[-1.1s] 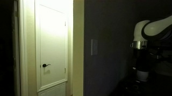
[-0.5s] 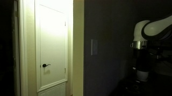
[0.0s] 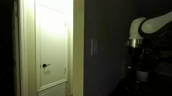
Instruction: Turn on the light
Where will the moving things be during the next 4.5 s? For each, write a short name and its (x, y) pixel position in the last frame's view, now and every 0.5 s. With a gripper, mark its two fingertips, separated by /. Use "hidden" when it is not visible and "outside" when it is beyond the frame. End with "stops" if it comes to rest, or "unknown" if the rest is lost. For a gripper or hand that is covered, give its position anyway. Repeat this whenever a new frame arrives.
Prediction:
black robot gripper: (130, 73)/(136, 69) (118, 68)/(123, 65) (114, 67)/(120, 64) (109, 62)/(114, 61) (103, 56)/(106, 55) (99, 48)/(101, 48) (97, 46)/(97, 47) (96, 46)/(97, 47) (102, 52)/(105, 53) (107, 56)/(111, 56)

